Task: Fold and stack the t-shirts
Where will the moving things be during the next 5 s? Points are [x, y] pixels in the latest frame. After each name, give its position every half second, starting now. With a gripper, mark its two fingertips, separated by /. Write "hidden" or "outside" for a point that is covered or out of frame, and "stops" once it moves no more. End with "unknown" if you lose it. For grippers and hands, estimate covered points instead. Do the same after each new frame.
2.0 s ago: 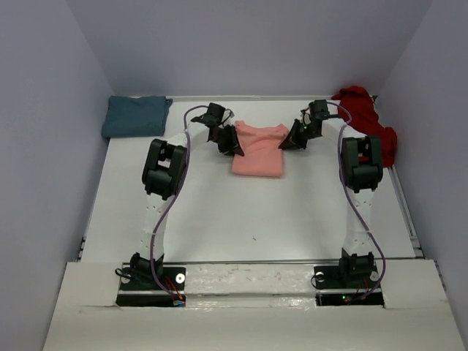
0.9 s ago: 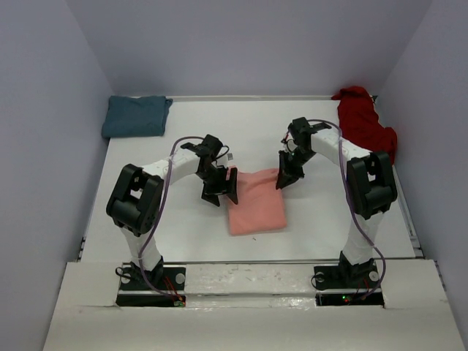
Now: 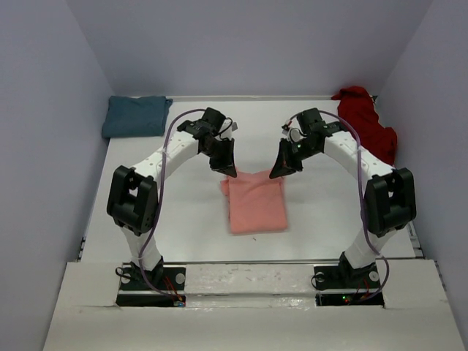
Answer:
pink folded t-shirt: [257, 202] [257, 202] [257, 202] [257, 200] [257, 201] [257, 201] [257, 202] [257, 201] [254, 197] [256, 193] [256, 192]
robot's left gripper: [237, 176]/[237, 176] [251, 174]/[251, 174] [255, 173]/[255, 173] [255, 173]/[255, 173] [255, 174]/[255, 174] [254, 175]/[254, 175] [249, 189]/[249, 189] [245, 188]/[245, 188] [238, 184]/[238, 184] [238, 167]/[238, 167] [218, 162]/[234, 158]
robot's right gripper: [270, 178]/[270, 178] [259, 184]/[259, 184] [256, 179]/[256, 179] [254, 175]/[254, 175] [256, 149]/[256, 149] [264, 174]/[264, 174] [262, 182]/[262, 182] [271, 179]/[271, 179] [274, 178]/[274, 178] [273, 161]/[274, 162] [269, 140]/[279, 146]

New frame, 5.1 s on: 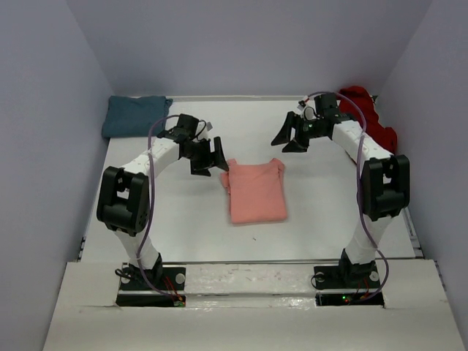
pink folded t-shirt: [256, 192] [256, 192] [256, 192] [259, 192] [262, 191] [248, 166] [218, 141] [203, 130] [191, 122] stops
robot's left gripper: [212, 174]/[229, 169] [208, 199]/[225, 192] [222, 189]/[237, 182] [235, 184]/[243, 181] [241, 183]/[241, 183] [230, 157]/[230, 157] [195, 135]/[195, 135] [179, 125]/[179, 125] [165, 119]/[177, 116] [168, 115]/[181, 111] [170, 86]/[171, 86]
robot's right gripper: [272, 144]/[282, 150] [280, 159]/[292, 165] [281, 160]/[293, 166] [281, 161]/[293, 167] [281, 160]/[293, 166] [282, 159]/[294, 165] [282, 160]/[295, 165] [283, 164]/[296, 170] [284, 168]/[297, 174] [284, 169]/[296, 176] [282, 171]/[294, 178]

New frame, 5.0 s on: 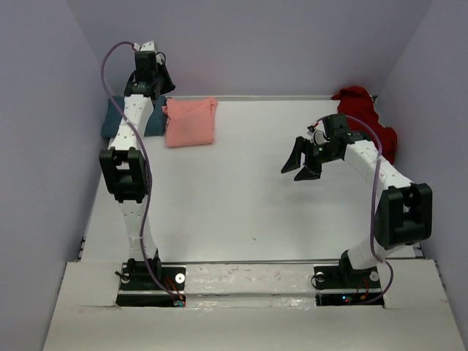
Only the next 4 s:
robot's left gripper: [168, 86]/[172, 85] [195, 135]/[195, 135] [195, 139]/[195, 139] [196, 146]/[196, 146] [197, 145]/[197, 145] [195, 140]/[195, 140] [188, 138]/[188, 138] [185, 136]/[192, 134] [173, 150]/[195, 144]
robot's right gripper: [282, 171]/[294, 178] [280, 167]/[292, 175] [280, 167]/[292, 175] [280, 167]/[292, 175] [280, 167]/[292, 175] [280, 167]/[292, 175] [280, 167]/[292, 175] [280, 167]/[291, 174] [282, 160]/[294, 165]

